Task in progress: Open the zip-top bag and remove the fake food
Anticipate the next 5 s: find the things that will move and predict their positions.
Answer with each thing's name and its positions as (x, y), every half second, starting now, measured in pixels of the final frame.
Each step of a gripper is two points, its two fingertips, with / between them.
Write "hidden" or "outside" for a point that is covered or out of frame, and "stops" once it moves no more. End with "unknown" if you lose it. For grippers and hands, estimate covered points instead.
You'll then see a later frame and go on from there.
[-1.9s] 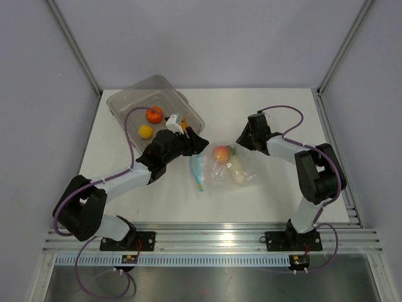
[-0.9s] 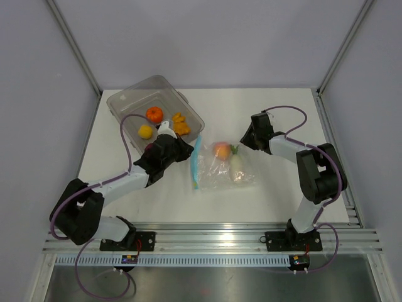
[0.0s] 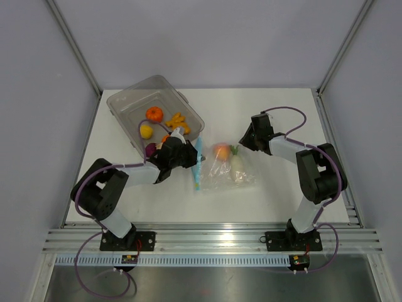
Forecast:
clear zip-top bag with blue zipper: (223, 166) (226, 167) (228, 168) (230, 168) (230, 168) (229, 167) (230, 167) (231, 168) (231, 168) (232, 167) (231, 164)
fake peach: (222, 152) (223, 153) (224, 154) (226, 155) (226, 156) (224, 159) (221, 162) (219, 164) (218, 164) (215, 160) (207, 150)
robot's left gripper: (203, 158)/(205, 157) (204, 157)/(209, 155) (206, 158)/(215, 155) (208, 159)/(218, 156) (211, 155)/(223, 153) (211, 155)/(225, 155) (209, 156)/(225, 156) (209, 156)/(225, 156) (211, 156)/(225, 156) (208, 153)/(223, 153) (199, 148)/(215, 147)
robot's right gripper: (240, 142)/(244, 144) (239, 141)/(243, 143) (235, 139)/(241, 142) (231, 140)/(238, 143) (228, 144)/(235, 147) (224, 146)/(230, 149) (221, 147)/(227, 151) (219, 146)/(225, 150) (222, 147)/(227, 150) (232, 148)/(237, 151) (235, 148)/(241, 151)

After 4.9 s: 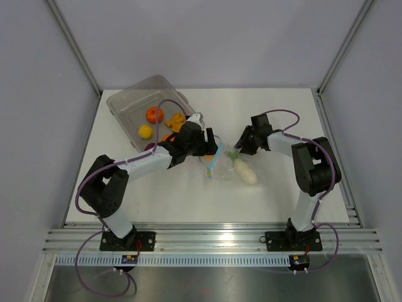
clear zip-top bag with blue zipper: (231, 164) (231, 164) (229, 165) (228, 167) (227, 168) (226, 170) (226, 171) (226, 171) (226, 171) (224, 172) (222, 173)
fake peach: (209, 152) (193, 141) (172, 129) (161, 126) (161, 127) (160, 124) stops
white radish with green leaves: (243, 169) (243, 169) (243, 170) (242, 170) (242, 171) (242, 171) (242, 172) (242, 172) (241, 172) (237, 174) (234, 176)
robot's left gripper: (201, 148)/(216, 147) (186, 138)/(202, 136) (160, 126)/(175, 120) (149, 127)/(163, 119) (147, 127)/(164, 117) (170, 142)/(188, 136) (181, 159)/(196, 156) (189, 160)/(197, 159) (199, 170)/(204, 169) (202, 172)/(210, 170) (207, 171)/(218, 170)
robot's right gripper: (235, 148)/(241, 151) (235, 148)/(241, 151) (234, 148)/(240, 151) (234, 146)/(239, 149) (233, 144)/(240, 149) (234, 141)/(242, 146) (239, 140)/(252, 146) (244, 146)/(256, 152) (243, 155)/(251, 159) (240, 156)/(244, 159) (236, 159)/(237, 160)

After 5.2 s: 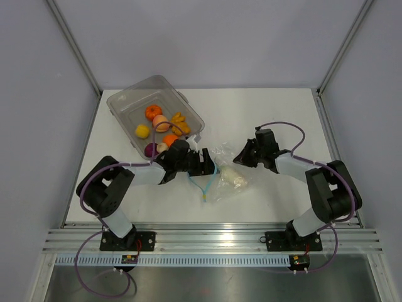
clear zip-top bag with blue zipper: (222, 173) (222, 173) (222, 173) (219, 172) (222, 171) (225, 170) (226, 171) (226, 171) (227, 171) (227, 170) (232, 168)
robot's left gripper: (208, 172)/(219, 171) (209, 173)/(220, 172) (206, 174)/(218, 172) (204, 171)/(214, 170) (208, 170)/(211, 170) (211, 170)/(221, 169) (212, 172)/(218, 172) (210, 173)/(216, 172) (209, 172)/(219, 171) (214, 171)/(215, 171) (214, 168)/(214, 168)
robot's right gripper: (234, 161)/(234, 161) (227, 162)/(227, 162) (226, 160)/(226, 160) (227, 159)/(227, 159) (231, 157)/(231, 157) (236, 156)/(236, 156) (239, 157)/(239, 157) (240, 156)/(240, 156) (240, 156)/(240, 156) (240, 155)/(240, 155) (247, 155)/(247, 155)

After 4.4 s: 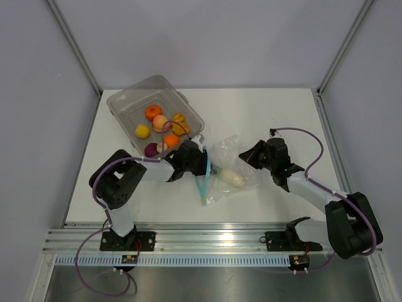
clear zip-top bag with blue zipper: (227, 171) (232, 168) (237, 165) (240, 164) (240, 164) (238, 164) (237, 162) (237, 159) (240, 153) (237, 134) (236, 130)
white radish with green leaves: (229, 176) (230, 175) (230, 173) (227, 169) (212, 159) (192, 133) (172, 115) (165, 122) (169, 131) stops
robot's left gripper: (213, 171)/(215, 171) (214, 169)/(214, 169) (214, 167)/(214, 167) (209, 163)/(209, 163) (198, 152)/(198, 152) (187, 123)/(187, 123) (163, 101)/(163, 101) (154, 108)/(160, 105) (150, 118)/(164, 109) (153, 132)/(166, 123) (154, 139)/(167, 130)
robot's right gripper: (240, 155)/(240, 155) (245, 156)/(245, 156) (258, 155)/(258, 155) (267, 161)/(267, 161) (266, 162)/(266, 162) (265, 162)/(265, 162) (264, 159)/(264, 159) (264, 156)/(264, 156) (266, 150)/(266, 150) (259, 126)/(259, 126) (248, 111)/(262, 122)

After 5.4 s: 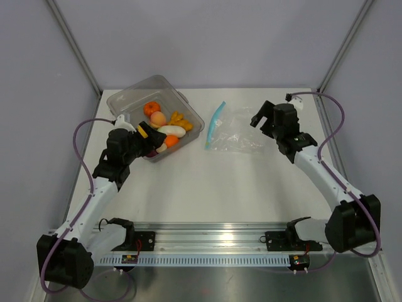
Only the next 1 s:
robot's left gripper: (151, 142)/(165, 135) (150, 150)/(163, 146) (140, 160)/(156, 156)
robot's right gripper: (254, 119)/(272, 128) (254, 143)/(271, 150) (259, 161)/(274, 167)

